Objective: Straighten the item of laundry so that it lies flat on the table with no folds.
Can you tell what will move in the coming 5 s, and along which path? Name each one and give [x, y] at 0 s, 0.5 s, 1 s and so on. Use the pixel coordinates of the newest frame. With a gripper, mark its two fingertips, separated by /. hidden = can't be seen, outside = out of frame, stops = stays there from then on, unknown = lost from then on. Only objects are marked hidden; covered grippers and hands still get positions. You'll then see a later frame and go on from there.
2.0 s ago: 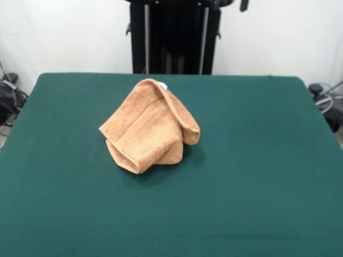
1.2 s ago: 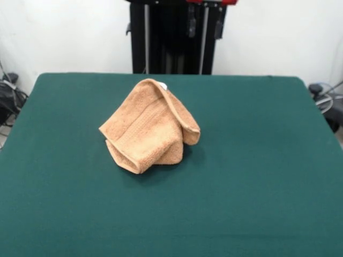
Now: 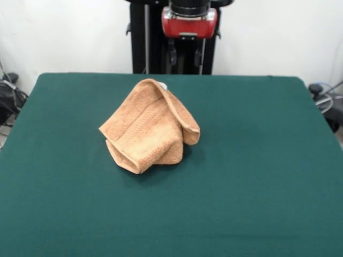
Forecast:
orange towel: [149, 127] [149, 127] [149, 127] [149, 127] [149, 127] [149, 128] [149, 128] [152, 130] [153, 130] [151, 130] [142, 116]
gripper: [198, 64]/[179, 64] [191, 68]/[172, 68] [198, 75]/[180, 76] [193, 78]/[174, 80] [185, 83]/[164, 83] [184, 92]/[164, 94] [177, 102]/[158, 105] [183, 107]/[166, 110] [178, 110]/[178, 110] [178, 110]/[178, 110] [174, 90]/[174, 90]

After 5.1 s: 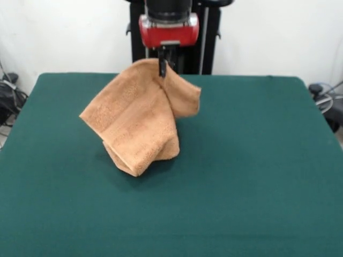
orange towel: [140, 112] [138, 107] [138, 102] [138, 66] [147, 54] [152, 62] [153, 79] [163, 100] [172, 126] [170, 135] [166, 132]
gripper: [171, 78]/[171, 78] [165, 63]/[165, 63] [168, 60]/[168, 60] [171, 8]/[171, 8] outside outside [169, 18]/[169, 18] [194, 59]/[194, 59] [204, 100]/[204, 100] [200, 113]/[200, 113] [198, 111]/[198, 111]

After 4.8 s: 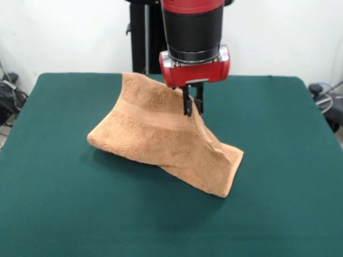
orange towel: [167, 136] [164, 126] [167, 139] [184, 183] stops
gripper: [197, 113]/[197, 113] [202, 111]/[202, 111] [218, 122]/[210, 123] [238, 115]/[212, 122] [246, 111]/[219, 119] [231, 101]/[204, 108] [196, 108]/[169, 114] [215, 111]/[189, 116] [266, 85]/[244, 88] [250, 81]/[227, 81] [220, 87]/[199, 87]

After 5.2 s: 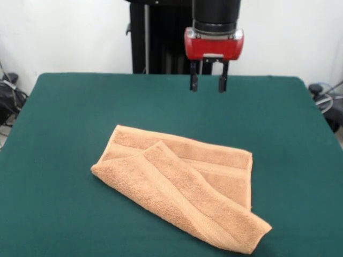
gripper: [221, 89]/[200, 89] [227, 95]/[208, 95] [233, 95]/[215, 95] [222, 96]/[203, 95] [209, 101]/[191, 101] [219, 105]/[200, 104] [223, 106]/[204, 105] [219, 109]/[201, 108] [211, 113]/[192, 112] [213, 111]/[195, 110] [223, 89]/[204, 88]

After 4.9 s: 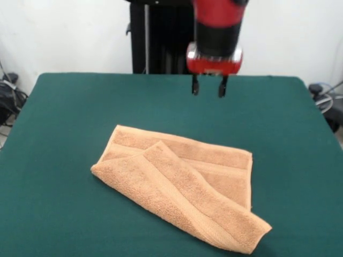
gripper: [220, 97]/[201, 96] [239, 53]/[218, 52] [242, 59]/[220, 58] [229, 64]/[208, 63] [230, 62]/[209, 61] [231, 64]/[211, 63] [228, 95]/[208, 94] [225, 114]/[206, 113] [221, 123]/[202, 122] [221, 126]/[202, 125] [221, 123]/[201, 122]

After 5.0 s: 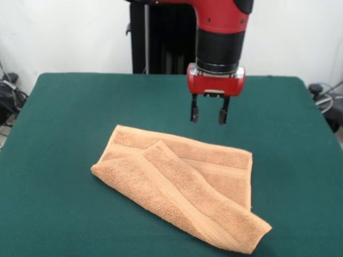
orange towel: [184, 183] [184, 183] [184, 183] [184, 183] [184, 183] [184, 183] [184, 183] [185, 183] [185, 183] [185, 180] [190, 156]
gripper: [221, 123]/[201, 122] [217, 132]/[195, 130] [213, 145]/[192, 143] [215, 150]/[194, 149] [217, 155]/[197, 154] [211, 160]/[192, 159] [211, 161]/[192, 160] [198, 162]/[198, 162] [198, 162]/[198, 162] [199, 154]/[199, 154] [201, 121]/[201, 121]

